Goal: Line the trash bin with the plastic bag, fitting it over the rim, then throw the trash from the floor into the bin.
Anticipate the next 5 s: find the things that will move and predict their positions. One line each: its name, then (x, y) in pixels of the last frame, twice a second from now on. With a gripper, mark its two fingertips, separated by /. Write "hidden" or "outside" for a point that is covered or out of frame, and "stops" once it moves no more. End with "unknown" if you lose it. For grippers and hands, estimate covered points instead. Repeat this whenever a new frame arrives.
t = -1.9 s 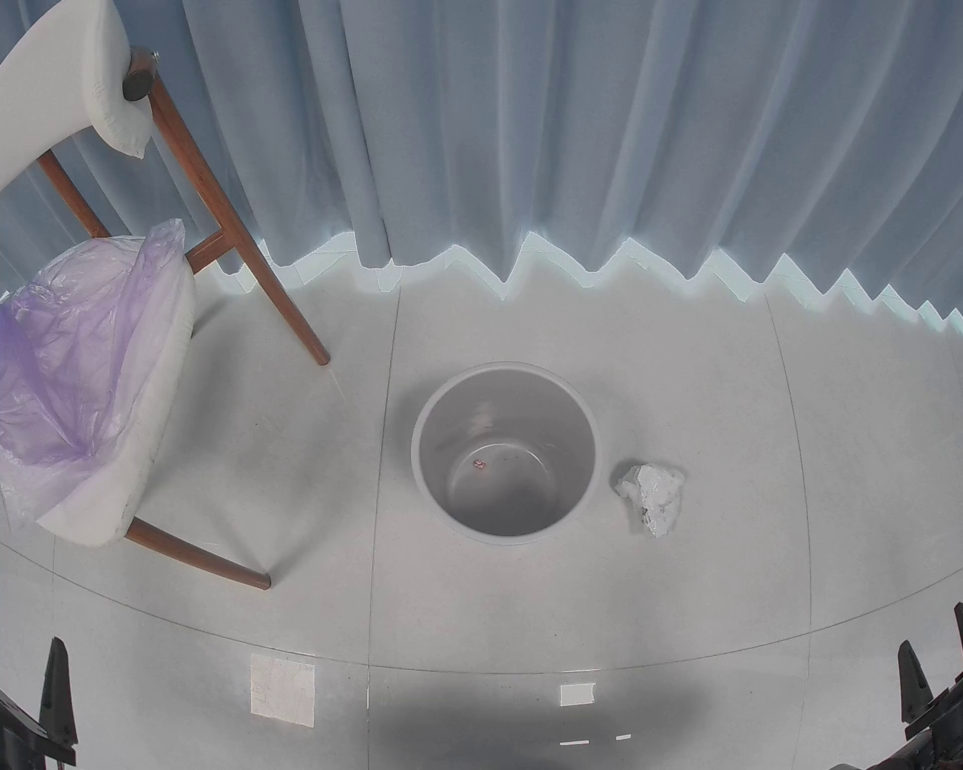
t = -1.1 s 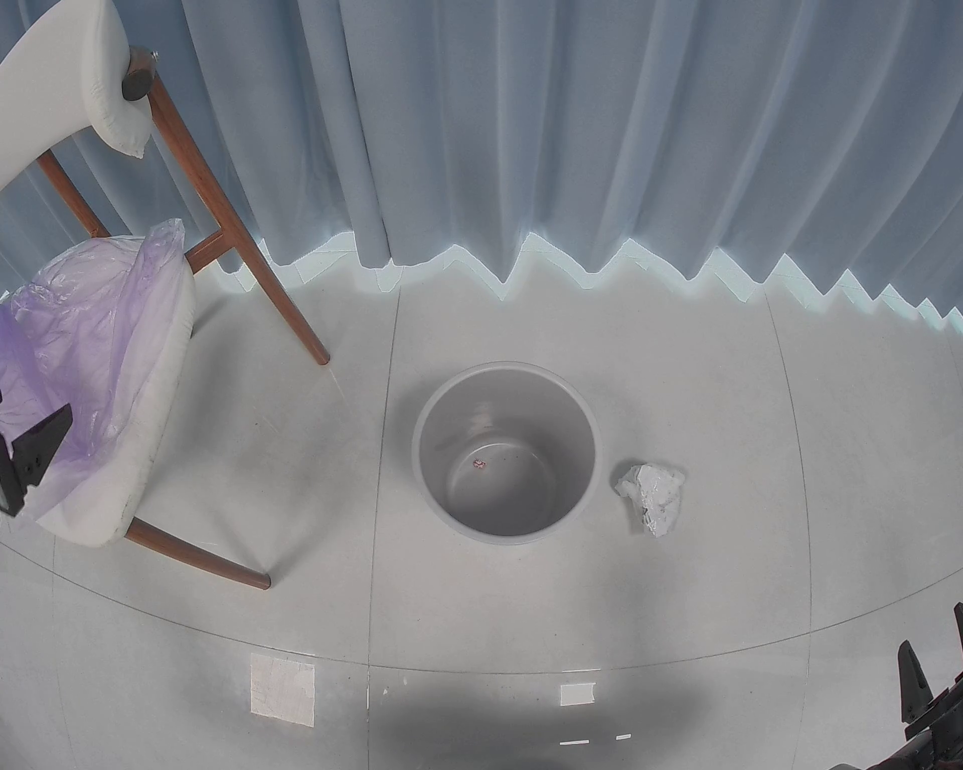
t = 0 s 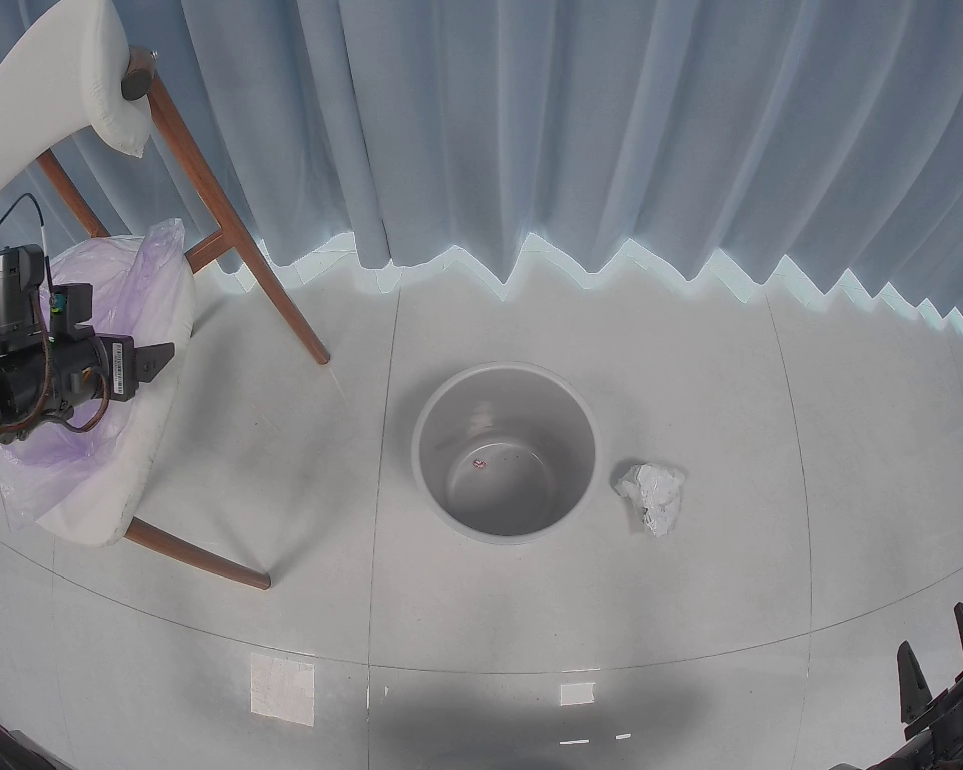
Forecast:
purple plastic bag: (78, 368) (86, 371) (75, 384) (67, 390) (152, 397) (259, 405) (367, 412) (480, 405) (493, 427) (472, 445) (463, 473)
robot's left gripper: (101, 343)/(169, 349) (142, 337)/(172, 341) (134, 355)/(138, 355) (112, 369)/(116, 369) (154, 344)/(158, 344) (321, 350)/(325, 352) (477, 278)/(483, 277) (497, 250)/(503, 249) (413, 367)/(418, 369) (411, 356)/(416, 358) (451, 391)/(456, 393)

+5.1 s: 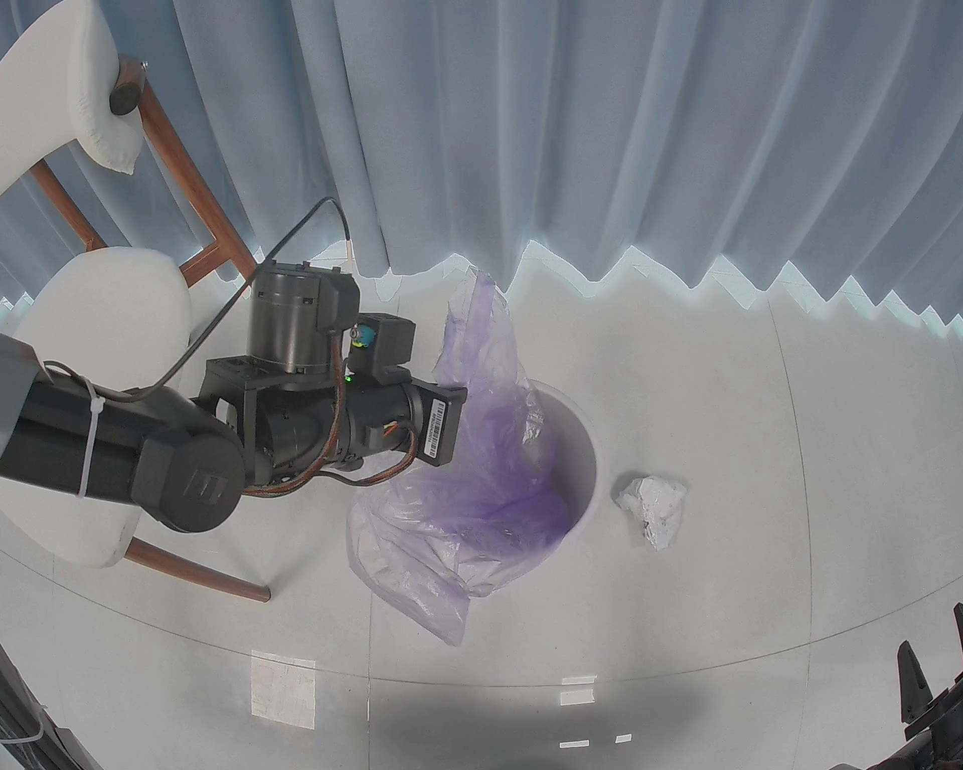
purple plastic bag: (462, 480) (470, 497) (474, 503) (479, 509) (489, 520) (491, 525) (494, 526) (508, 497) (515, 481) stops
gray round trash bin: (507, 468) (509, 491) stops
robot's left gripper: (457, 392)/(462, 394) (459, 395)/(464, 396) (472, 407)/(478, 410) (507, 435)/(512, 440) (527, 485)/(531, 490) (524, 495)/(528, 500) (517, 499)/(521, 504) (542, 442)/(546, 446) (536, 398)/(553, 410) (467, 358)/(565, 399) (372, 511)/(463, 546)
robot's right gripper: (905, 645)/(956, 611) (916, 635)/outside (914, 543)/(945, 519) (730, 431)/(777, 445) (547, 392)/(620, 413) (522, 412)/(595, 428) (549, 423)/(559, 425) (551, 364)/(555, 365) (584, 339)/(587, 340) (583, 363)/(586, 364) (589, 371)/(593, 371)

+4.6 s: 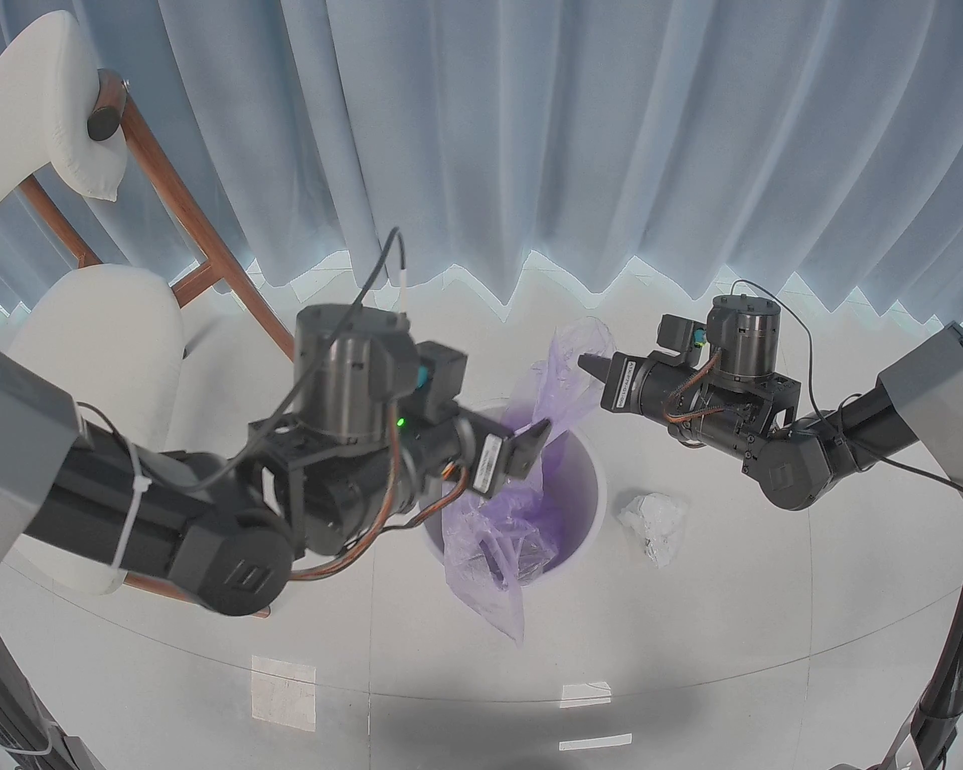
purple plastic bag: (518, 480) (518, 480) (518, 480) (517, 479) (512, 470) (510, 456) (522, 488) (534, 520) (542, 537) (547, 544) (549, 547)
robot's left gripper: (445, 385)/(542, 426) (368, 520)/(459, 555) (403, 520)/(495, 551) (399, 513)/(487, 539) (446, 486)/(451, 486) (400, 473)/(405, 473) (397, 548)/(401, 549) (433, 577)/(437, 579) (430, 626)/(435, 628) (419, 616)/(423, 618) (397, 569)/(402, 571)
robot's right gripper: (584, 365)/(587, 365) (590, 373)/(593, 373) (589, 376)/(592, 376) (588, 375)/(592, 376) (592, 366)/(595, 366) (637, 361)/(640, 361) (640, 469)/(643, 468) (648, 511)/(650, 510) (650, 522)/(652, 521) (656, 503)/(659, 501) (659, 469)/(662, 467)

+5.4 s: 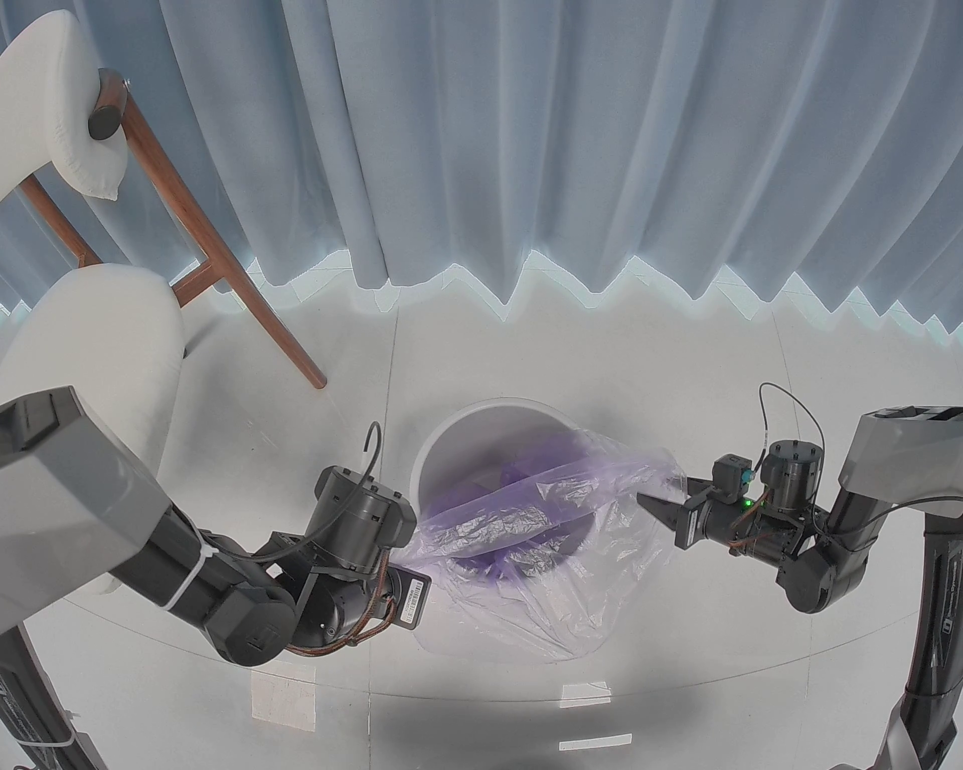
gray round trash bin: (509, 493) (509, 493) (509, 493) (509, 493) (509, 493) (509, 493) (509, 493) (518, 512) (529, 536) (541, 559) (543, 564)
robot's left gripper: (394, 570)/(398, 571) (399, 574)/(404, 575) (398, 571)/(402, 572) (397, 570)/(402, 571) (396, 569)/(401, 571) (395, 569)/(399, 570) (397, 565)/(402, 566) (403, 552)/(407, 553) (401, 553)/(405, 554) (411, 544)/(415, 545) (406, 533)/(410, 534)
robot's right gripper: (641, 499)/(669, 484) (634, 507)/(680, 470) (639, 465)/(682, 458) (648, 459)/(692, 490) (601, 462)/(648, 499) (575, 456)/(613, 492) (595, 468)/(599, 470) (590, 462)/(593, 464) (601, 445)/(604, 447) (604, 425)/(608, 426) (569, 398)/(600, 414)

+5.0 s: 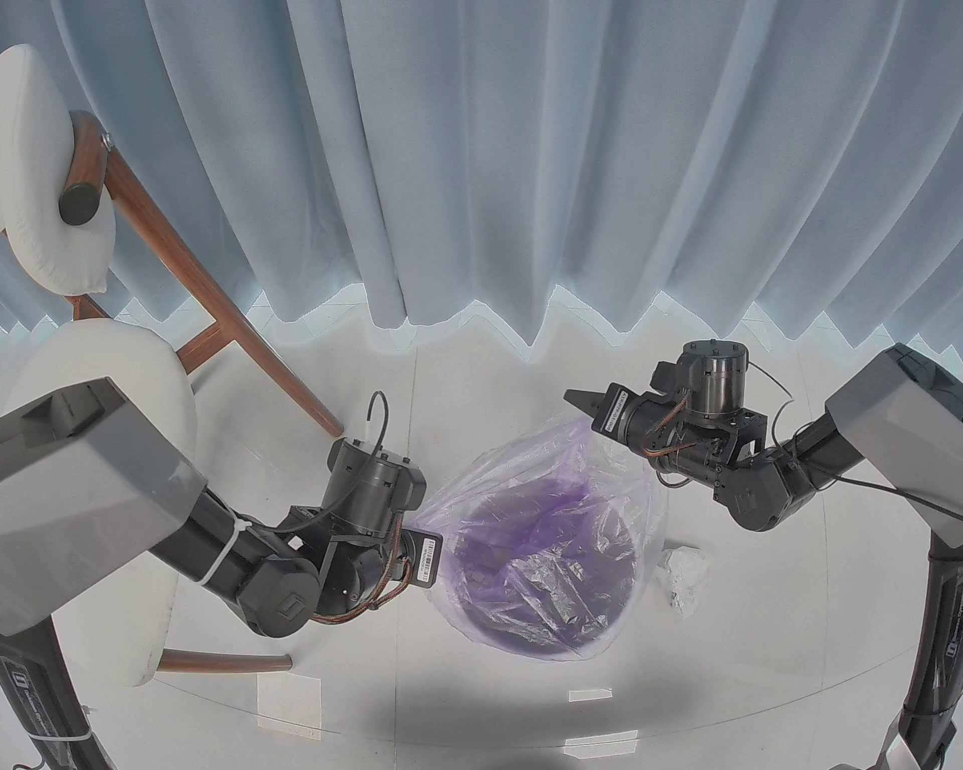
purple plastic bag: (548, 544) (551, 538) (552, 537) (552, 535) (549, 534) (548, 534) (546, 545) (543, 557) (541, 565) stops
robot's left gripper: (406, 533)/(410, 534) (411, 526)/(415, 526) (415, 517)/(419, 517) (417, 505)/(421, 506) (407, 495)/(411, 495) (407, 502)/(411, 502) (406, 520)/(409, 519) (401, 548)/(405, 548) (402, 557)/(405, 557) (348, 570)/(424, 569) (374, 610)/(449, 582)
robot's right gripper: (569, 398)/(600, 414) (559, 443)/(611, 452) (650, 474)/(699, 468) (640, 491)/(685, 485) (653, 479)/(656, 479) (647, 473)/(650, 474) (641, 486)/(644, 486) (646, 516)/(649, 516) (651, 527)/(656, 528) (648, 523)/(694, 528) (673, 538)/(714, 557)

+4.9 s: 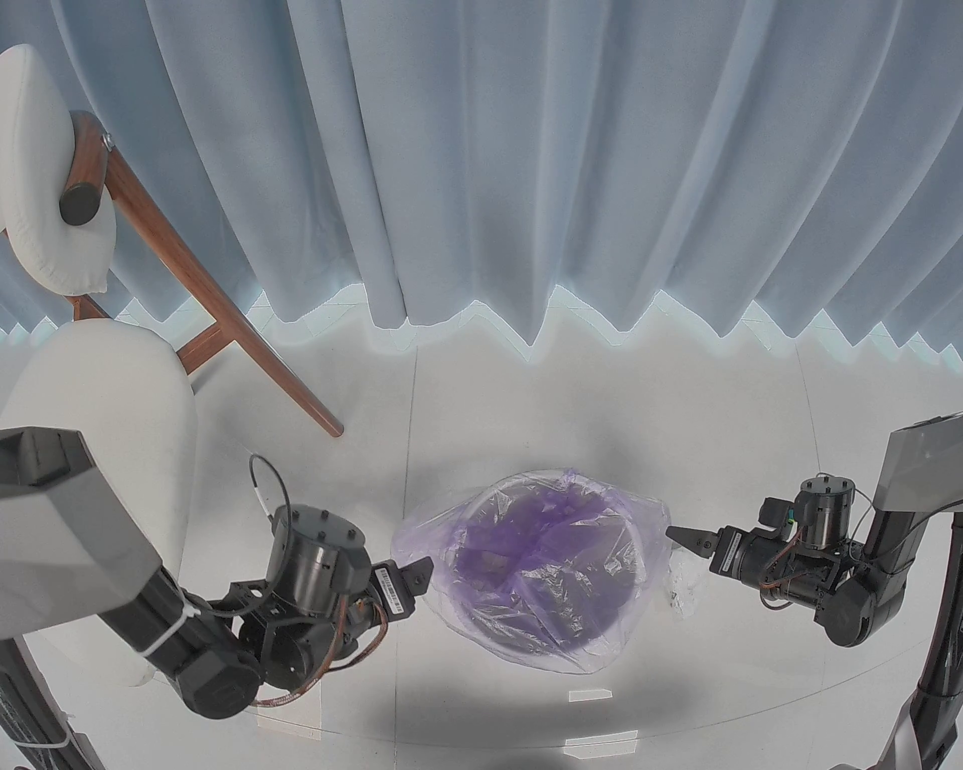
purple plastic bag: (539, 568) (537, 548) (536, 496) (536, 490) (536, 489) (535, 490) (528, 485) (523, 482) (533, 492) (534, 496) (534, 500)
gray round trash bin: (543, 564) (543, 545) (543, 493) (542, 487) (542, 484) (542, 484) (535, 479) (530, 474) (538, 480) stops
robot's left gripper: (350, 585)/(426, 564) (410, 651)/(488, 624) (433, 599)/(505, 561) (451, 551)/(514, 506) (481, 541)/(485, 538) (482, 563)/(486, 561) (484, 564)/(488, 562) (475, 563)/(479, 561) (481, 563)/(484, 561) (474, 574)/(477, 572) (467, 568)/(471, 566)
robot's right gripper: (671, 536)/(714, 549) (674, 541)/(711, 568) (652, 529)/(688, 559) (630, 522)/(666, 552) (625, 524)/(663, 554) (598, 526)/(631, 568) (590, 522)/(598, 532) (600, 540)/(604, 545) (620, 559)/(623, 561) (621, 573)/(624, 575) (614, 587)/(617, 588)

